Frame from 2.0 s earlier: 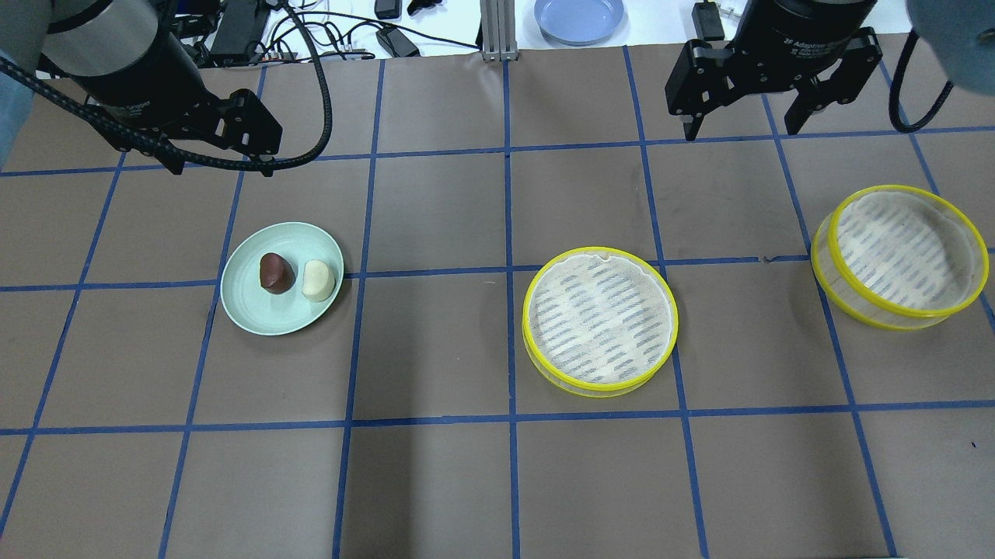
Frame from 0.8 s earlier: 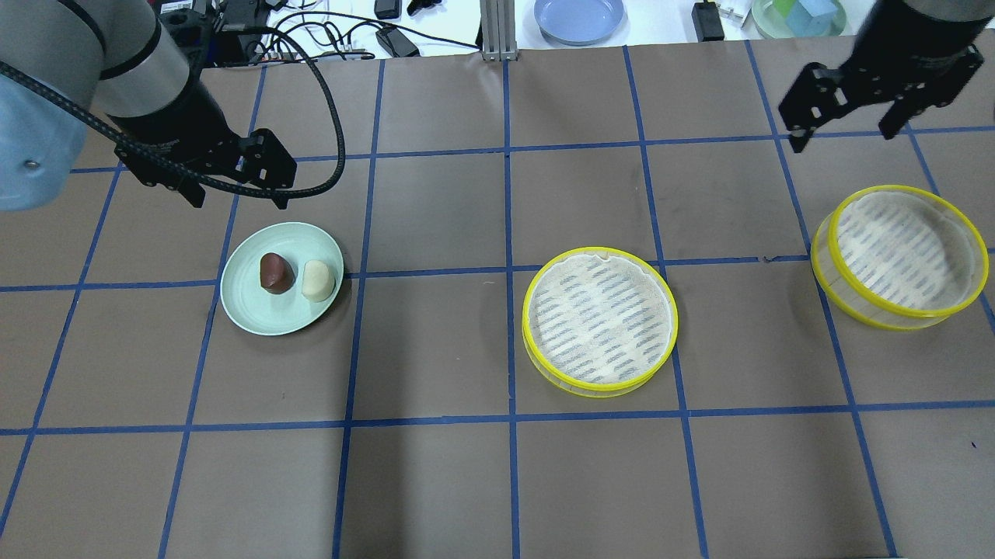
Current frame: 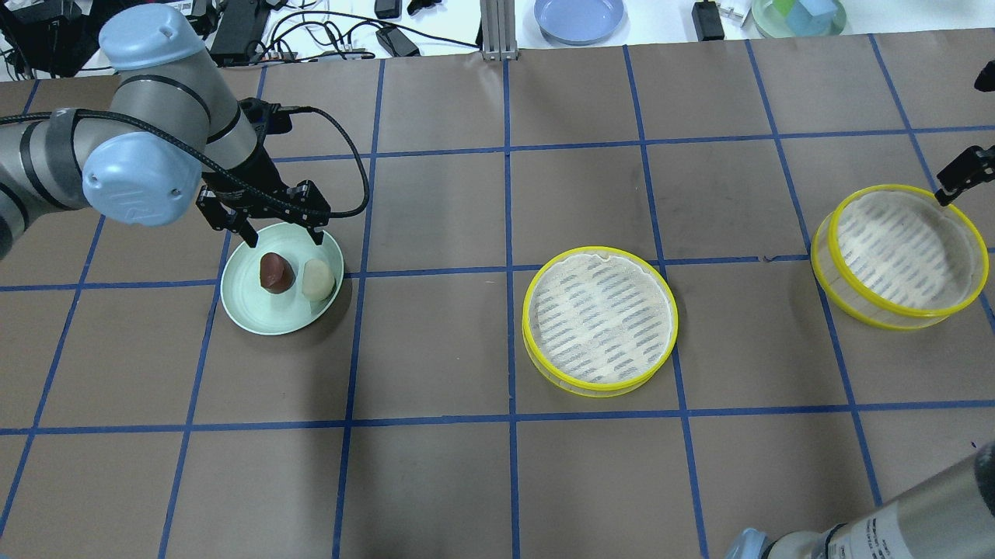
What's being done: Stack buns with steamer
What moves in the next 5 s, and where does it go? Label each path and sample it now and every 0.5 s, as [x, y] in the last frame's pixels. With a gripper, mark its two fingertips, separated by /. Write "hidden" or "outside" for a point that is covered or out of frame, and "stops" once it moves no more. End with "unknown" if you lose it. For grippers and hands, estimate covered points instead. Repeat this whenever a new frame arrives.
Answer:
white bun: [317, 279] [317, 279] [318, 280] [319, 281] [320, 282] [330, 261] [416, 240] [519, 261] [546, 303] [553, 322] [549, 323]
yellow-rimmed steamer tray: [900, 256] [900, 256] [883, 250] [863, 242] [844, 234] [796, 246] [776, 250] [769, 250] [755, 251] [718, 253] [662, 265]
robot's left gripper: [259, 244]/[319, 241] [274, 260]/[328, 256] [292, 275]/[332, 273] [297, 279]/[335, 278] [315, 284]/[321, 284] [318, 258]/[320, 258] [410, 231]/[412, 230] [534, 261]/[536, 260] [557, 310]/[559, 309] [539, 319]/[574, 307] [456, 269]/[513, 252]
robot's right gripper: [944, 199]/outside [936, 224]/[981, 213] [946, 229]/[959, 227] [960, 219]/[966, 218] [922, 225]/[927, 225] [867, 249]/[873, 250] [850, 254]/[856, 255] [848, 254]/[853, 255] [837, 259]/[843, 260] [797, 260]/[804, 261] [738, 267]/[744, 268]

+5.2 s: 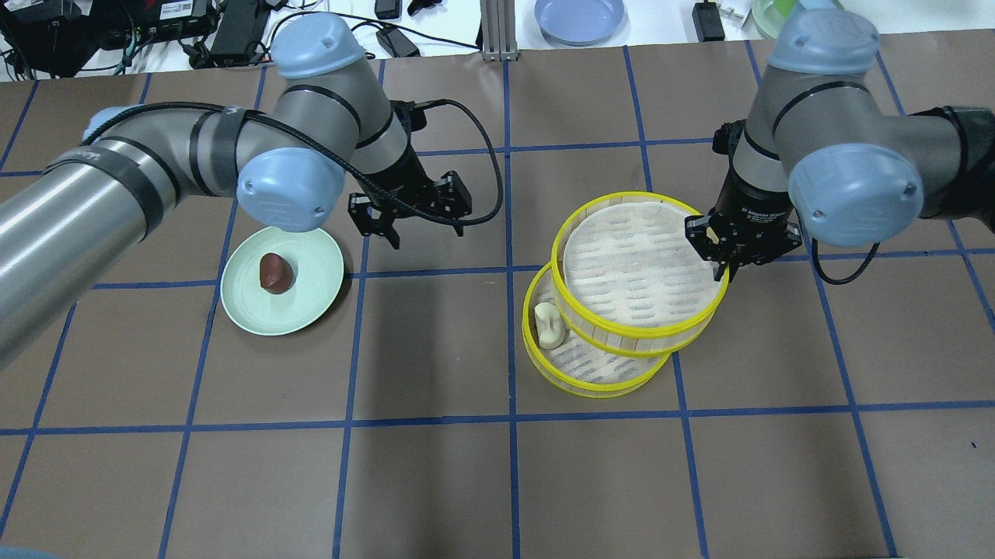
brown bun: [275, 273] [275, 273] [275, 273] [275, 273] [276, 274] [278, 270] [289, 247] [338, 222] [459, 236] [546, 280] [563, 307]
yellow-rimmed steamer tray: [639, 273] [622, 288] [609, 295] [608, 302] stops
robot's left gripper: [403, 245]/[460, 233] [260, 225]/[317, 221] [218, 247]/[271, 245] [236, 266]/[286, 262] [258, 274]/[303, 266] [277, 274]/[290, 272] [275, 253]/[283, 251] [335, 216]/[340, 215] [470, 228]/[476, 226] [549, 284]/[555, 281] [553, 308]/[574, 299]
robot's right gripper: [719, 276]/[725, 276] [698, 289]/[705, 289] [682, 283]/[688, 282] [681, 287]/[687, 286] [679, 291]/[685, 290] [678, 296]/[684, 295] [674, 296]/[689, 294] [670, 262]/[705, 257] [690, 161]/[762, 158] [702, 120]/[790, 120] [701, 127]/[789, 128]

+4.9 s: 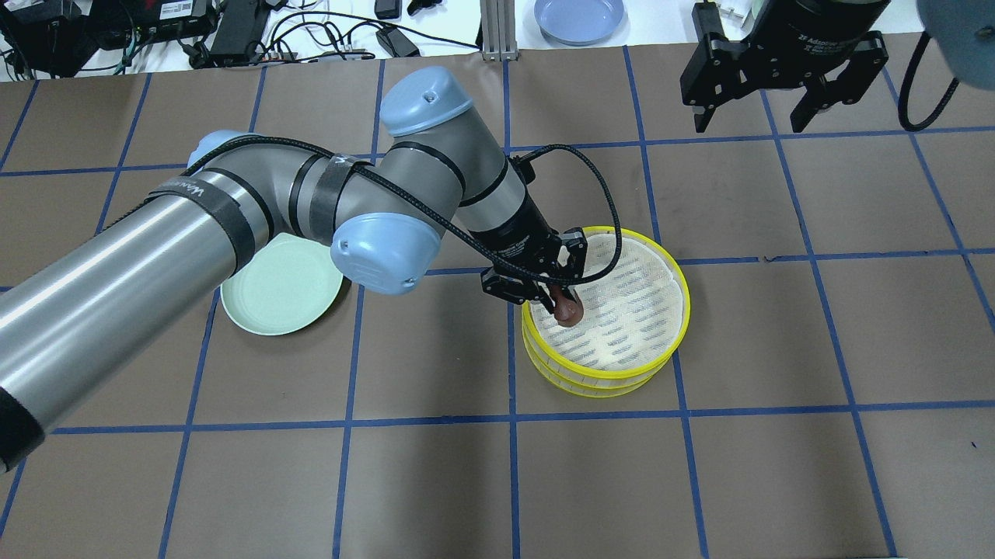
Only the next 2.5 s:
robot's left gripper: [558, 306]/[569, 301] [533, 303]/[589, 277] [461, 256]/[522, 231] [348, 178]/[419, 163] [225, 151]/[305, 147] [164, 165]/[248, 162]

